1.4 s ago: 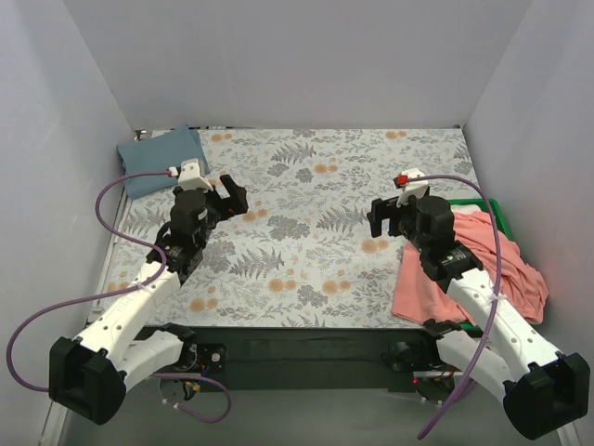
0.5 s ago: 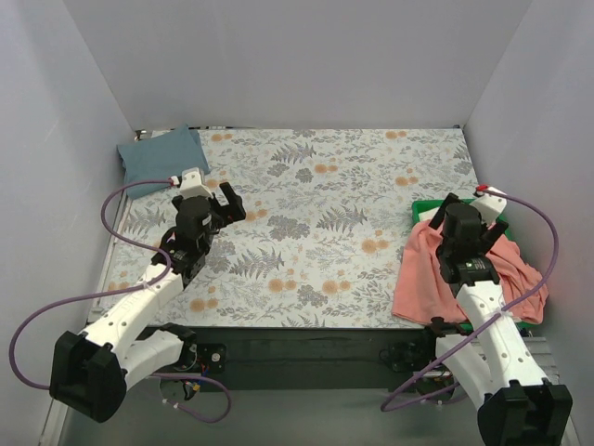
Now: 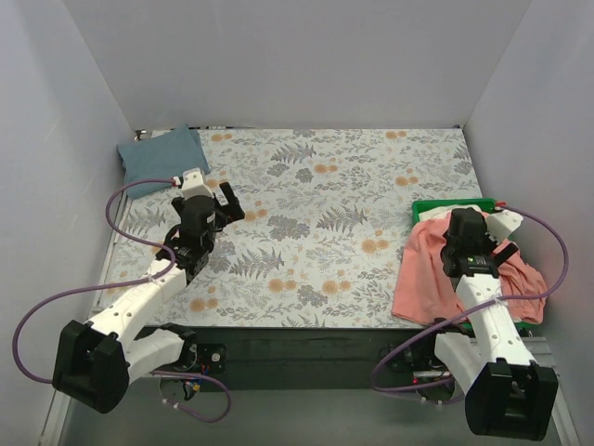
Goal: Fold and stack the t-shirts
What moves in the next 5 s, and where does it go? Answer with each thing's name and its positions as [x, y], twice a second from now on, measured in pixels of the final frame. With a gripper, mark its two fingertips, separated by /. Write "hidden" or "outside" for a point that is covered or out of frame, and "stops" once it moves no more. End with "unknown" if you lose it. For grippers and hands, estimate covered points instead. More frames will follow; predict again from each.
salmon pink t-shirt: [466, 271] [466, 249] [467, 227] [459, 199] [396, 192] [333, 185] [308, 206] [304, 213] stops
robot's left gripper: [204, 208]/[237, 198] [203, 209]/[236, 199] [204, 206]/[237, 196] [209, 204]/[241, 196] [215, 204]/[247, 197] [217, 200]/[249, 195] [231, 210]/[262, 207] [224, 227]/[252, 221] [217, 223]/[240, 216] [216, 224]/[234, 219] [221, 222]/[229, 219]
robot's right gripper: [466, 235]/[492, 258] [481, 243]/[481, 243] [501, 203]/[501, 203] [521, 136]/[521, 136] [468, 89]/[468, 89] [339, 110]/[339, 110] [337, 182]/[364, 176] [322, 241]/[339, 233] [326, 266]/[341, 259] [327, 269]/[341, 263] [329, 270]/[344, 264]

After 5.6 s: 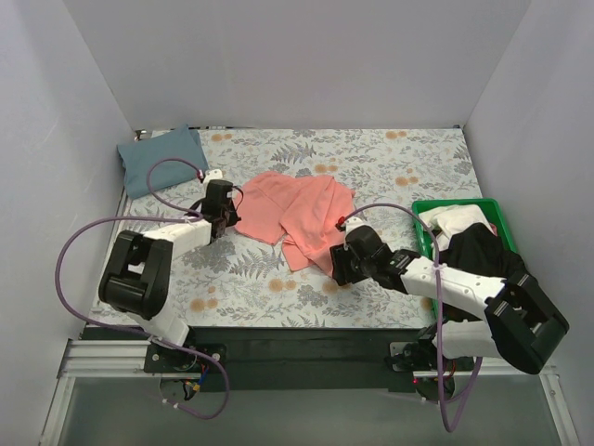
salmon pink t-shirt: [302, 217] [297, 217] [279, 220] [271, 228] [273, 231] [273, 231] [273, 231] [274, 231] [276, 219] [282, 182] [288, 145]
robot's left gripper: [228, 215]/[230, 215] [216, 203]/[219, 202] [171, 146]/[173, 145] [182, 179]/[184, 178] [187, 185]/[189, 184] [190, 186]/[192, 185] [191, 186]/[193, 185] [192, 187]/[194, 186] [193, 187]/[195, 186] [200, 154]/[202, 153] [174, 78]/[176, 77]
robot's right gripper: [333, 275]/[348, 269] [347, 266]/[347, 266] [385, 214]/[385, 214] [369, 235]/[385, 231] [349, 267]/[359, 265] [341, 274]/[350, 272] [340, 270]/[349, 268] [343, 266]/[345, 266] [363, 242]/[363, 242] [394, 163]/[394, 163] [420, 85]/[420, 85]

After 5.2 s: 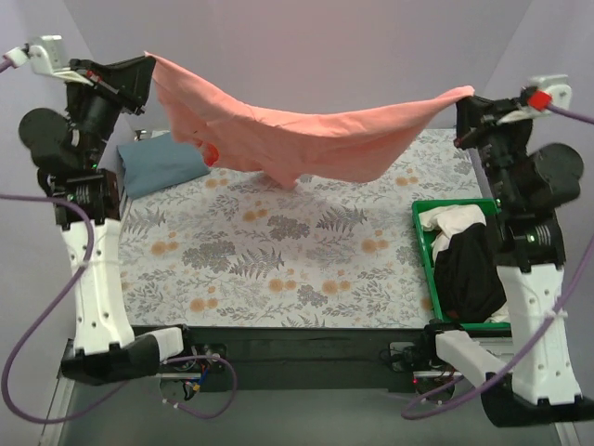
salmon pink t-shirt: [290, 134] [297, 212] [279, 210] [284, 207] [283, 211] [280, 218] [283, 229] [282, 230] [282, 230] [285, 227] [290, 217]
robot's left gripper: [149, 56]/[152, 56] [125, 51]/[129, 53] [182, 71]/[184, 71] [172, 71]/[174, 71] [140, 44]/[144, 46] [170, 25]/[173, 26] [219, 147]/[231, 135] [235, 135]/[257, 131] [219, 187]/[244, 178] [213, 196]/[238, 185] [221, 183]/[244, 173]
robot's right gripper: [460, 90]/[460, 90] [482, 103]/[482, 103] [419, 108]/[419, 108] [427, 116]/[427, 116] [472, 127]/[472, 127] [450, 106]/[450, 106] [384, 141]/[413, 142] [354, 165]/[380, 162] [336, 194]/[357, 191] [341, 204]/[362, 203] [354, 194]/[374, 197]

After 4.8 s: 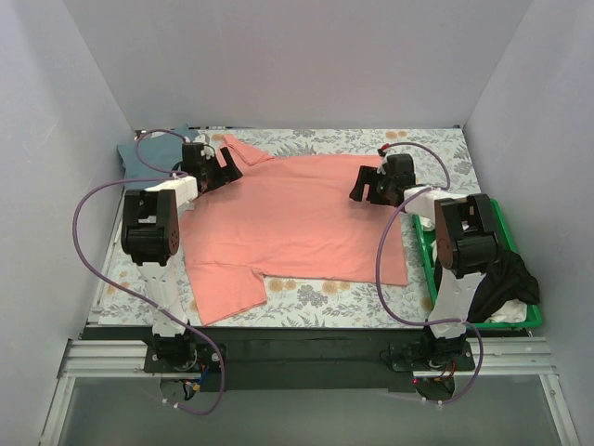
salmon pink t-shirt: [287, 223] [294, 209] [297, 204] [297, 204] [297, 203] [299, 198] stops
robot's left gripper: [219, 185]/[242, 175] [229, 169]/[251, 160] [244, 170]/[266, 163] [227, 185]/[253, 178] [225, 200]/[250, 192] [227, 186]/[252, 178] [217, 197]/[244, 188] [187, 240]/[212, 224] [195, 274]/[209, 262] [200, 274]/[208, 268] [210, 263]/[212, 262]
robot's right gripper: [352, 195]/[372, 198] [357, 185]/[377, 189] [353, 184]/[373, 186] [329, 197]/[349, 196] [331, 206]/[351, 205] [339, 198]/[359, 199] [338, 182]/[359, 182] [339, 175]/[359, 175] [349, 176]/[368, 177] stops

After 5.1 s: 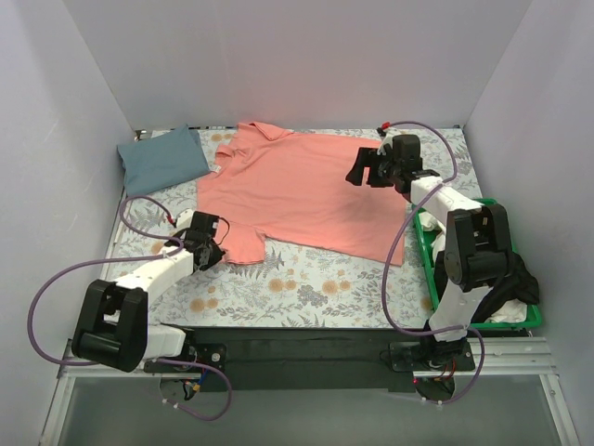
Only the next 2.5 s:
robot's left gripper: [213, 259]/[215, 258] [225, 242]/[227, 241] [221, 240]/[223, 239] stops
robot's right gripper: [347, 177]/[367, 178] [357, 224]/[381, 223] [380, 251]/[401, 252] [384, 259]/[403, 262] [390, 259]/[409, 263] [395, 262]/[405, 264]

